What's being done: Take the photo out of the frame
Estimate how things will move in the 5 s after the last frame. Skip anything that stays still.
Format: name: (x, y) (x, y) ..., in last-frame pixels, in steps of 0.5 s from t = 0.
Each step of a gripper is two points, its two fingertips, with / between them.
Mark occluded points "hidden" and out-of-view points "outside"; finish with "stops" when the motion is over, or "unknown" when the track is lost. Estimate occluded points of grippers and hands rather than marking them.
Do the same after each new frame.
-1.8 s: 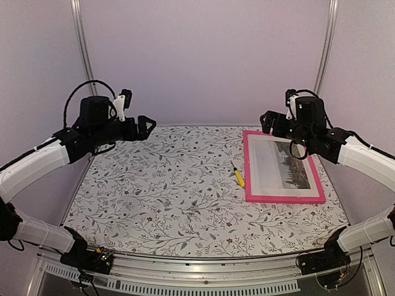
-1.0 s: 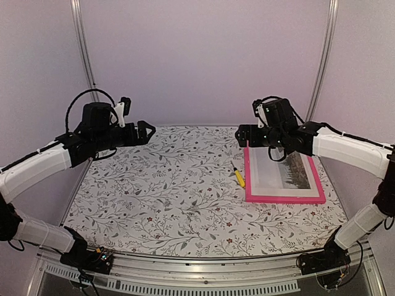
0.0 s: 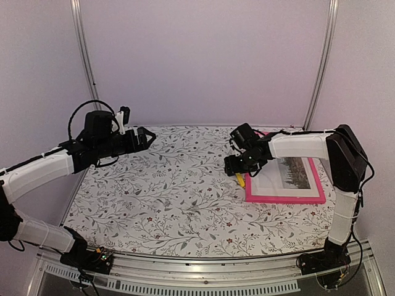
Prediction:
yellow-handled screwdriver: (238, 176) (238, 176) (233, 176) (210, 175) (188, 175) (164, 189) (156, 200) stops
robot's left gripper: (136, 141)/(155, 136) (137, 142)/(155, 136) (142, 143)/(159, 137) (142, 148)/(160, 141) (131, 150)/(150, 142) (121, 154)/(138, 145) (123, 163)/(140, 154) (124, 173)/(141, 163) (127, 170)/(143, 161) (141, 159)/(159, 153) (145, 160)/(163, 154)
robot's right gripper: (226, 171)/(242, 168) (230, 178)/(243, 176) (232, 182)/(238, 180) (229, 183)/(232, 182) (198, 178)/(201, 177) (162, 196)/(165, 194) (156, 205)/(159, 204) (153, 207)/(162, 204) (157, 204)/(173, 197) (198, 169)/(219, 164) (256, 147)/(277, 150)

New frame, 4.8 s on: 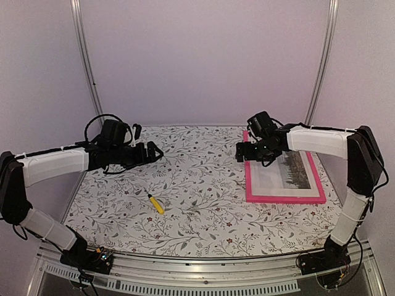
pink picture frame: (281, 165) (281, 165) (281, 165) (279, 166) (273, 166) (244, 168) (219, 168) stops
robot's left gripper: (145, 160)/(163, 155) (146, 160)/(164, 155) (145, 157)/(163, 152) (146, 157)/(164, 151) (155, 160)/(171, 153) (164, 164)/(179, 157) (169, 173)/(184, 166) (175, 181)/(192, 175) (177, 182)/(194, 176) (175, 174)/(193, 171) (188, 166)/(208, 172)
robot's right gripper: (237, 156)/(259, 156) (287, 136)/(306, 144) (305, 144)/(321, 154) (298, 149)/(313, 158) (290, 153)/(305, 161) (262, 158)/(279, 164) (240, 159)/(258, 162) (239, 158)/(257, 160) (249, 171)/(267, 172) (250, 190)/(264, 190) (258, 196)/(268, 196)

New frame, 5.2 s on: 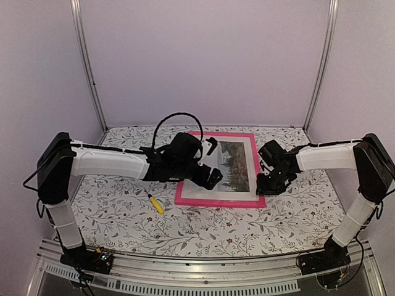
robot's left gripper: (201, 166)/(221, 178) (221, 189)/(233, 212) (224, 191)/(233, 215) (224, 182)/(229, 203) (227, 184)/(231, 205) (220, 187)/(228, 209) (220, 186)/(227, 208) (223, 184)/(229, 207) (225, 179)/(229, 201) (224, 178)/(227, 192) (225, 182)/(226, 187)
robot's right gripper: (257, 193)/(265, 193) (259, 192)/(263, 192) (260, 184)/(264, 184) (260, 178)/(260, 178) (254, 178)/(263, 178) (250, 189)/(262, 189) (254, 191)/(258, 191) (257, 186)/(262, 186) (261, 184)/(265, 184) (261, 184)/(266, 183) (258, 179)/(265, 179)

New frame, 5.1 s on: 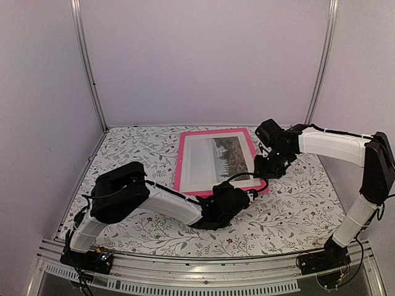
pink picture frame: (218, 160) (218, 158) (222, 144) (229, 140) (228, 147) (226, 160) (225, 171) (225, 175) stops
robot's left gripper: (225, 182)/(225, 187) (225, 177)/(226, 182) (228, 155)/(231, 160) (217, 135)/(223, 137) (189, 137)/(192, 135) (186, 163)/(188, 159) (184, 164)/(187, 159) (179, 173)/(188, 163) (167, 169)/(183, 160) (151, 164)/(169, 157) (143, 183)/(163, 175)
robot's right gripper: (255, 177)/(266, 177) (241, 141)/(264, 146) (253, 97)/(277, 105) (258, 106)/(281, 114) (256, 123)/(279, 130) (252, 140)/(274, 145) (246, 151)/(268, 154) (244, 154)/(265, 156) (243, 156)/(264, 158) (238, 148)/(258, 149) (233, 144)/(252, 144)

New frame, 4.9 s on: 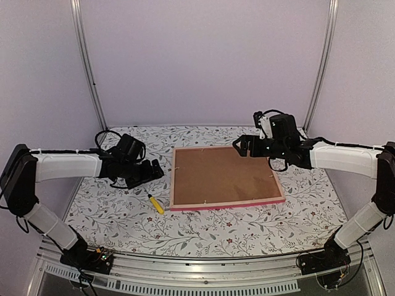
yellow-handled screwdriver: (155, 203) (155, 203) (155, 203) (155, 203) (155, 203) (155, 203) (153, 204) (153, 188) (156, 166) (158, 154) (158, 153)
robot's left gripper: (142, 182)/(163, 174) (138, 184)/(158, 178) (138, 183)/(154, 177) (141, 186)/(151, 182) (141, 187)/(148, 184) (143, 187)/(147, 185) (145, 188)/(145, 188) (142, 174)/(142, 174) (146, 151)/(146, 151) (145, 132)/(144, 132) (148, 132)/(147, 132)
robot's right gripper: (233, 144)/(253, 145) (231, 145)/(250, 145) (230, 147)/(248, 147) (230, 152)/(248, 151) (229, 153)/(247, 153) (229, 154)/(247, 154) (229, 155)/(247, 155) (218, 159)/(235, 159) (197, 154)/(213, 154) (177, 151)/(188, 155) (164, 158)/(171, 161)

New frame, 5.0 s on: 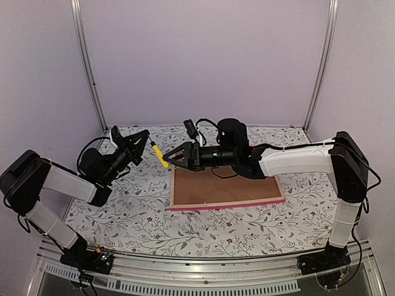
yellow-handled screwdriver: (158, 154) (161, 157) (166, 159) (170, 162) (175, 164) (184, 174) (192, 189) (196, 196) (197, 199) stops
robot's left gripper: (148, 132)/(148, 132) (153, 135)/(152, 135) (155, 134)/(155, 134) (156, 135)/(156, 135) (153, 145)/(149, 135) (160, 149)/(160, 142) (168, 168)/(168, 164) (173, 177)/(171, 175) (174, 179)/(173, 178) (175, 183)/(174, 182) (175, 186)/(175, 185)
robot's right gripper: (164, 158)/(171, 162) (161, 161)/(166, 163) (165, 166)/(166, 166) (165, 167)/(167, 168) (173, 170)/(175, 171) (194, 185)/(195, 185) (200, 198)/(201, 198) (202, 202)/(203, 202) (203, 205)/(204, 205) stops

